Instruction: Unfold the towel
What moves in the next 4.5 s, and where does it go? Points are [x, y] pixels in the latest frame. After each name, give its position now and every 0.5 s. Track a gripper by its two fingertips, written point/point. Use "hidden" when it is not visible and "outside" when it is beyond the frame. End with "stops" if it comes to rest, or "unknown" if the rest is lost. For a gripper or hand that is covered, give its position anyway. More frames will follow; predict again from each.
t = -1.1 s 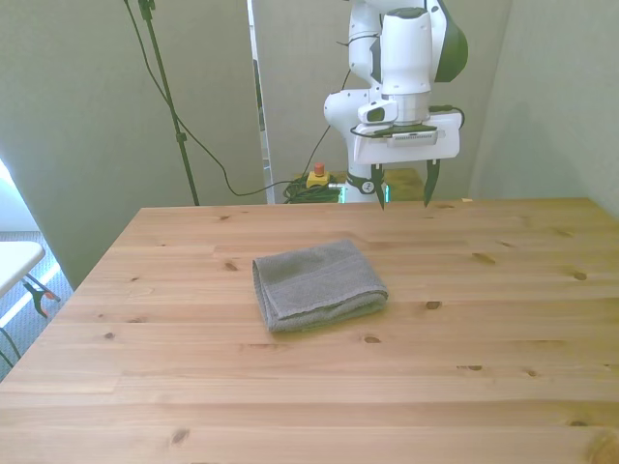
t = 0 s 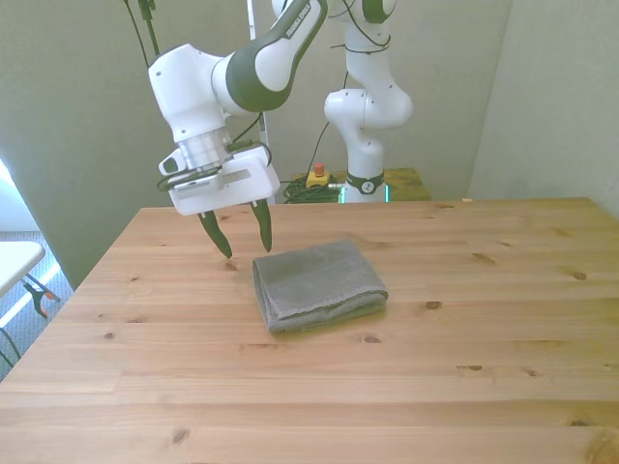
gray towel: [318, 286] [318, 286] [318, 286] [318, 286] [320, 284] [333, 281] [349, 281] [383, 282] [421, 300] [447, 318]
gripper: [232, 252]/[269, 246] [245, 278]/[282, 269] [251, 279]/[283, 271] [259, 276]/[276, 272] [266, 268]/[270, 267] [339, 225]/[339, 225] [387, 229]/[387, 229] [448, 230]/[448, 230] [512, 260]/[512, 260] [547, 297]/[547, 297]

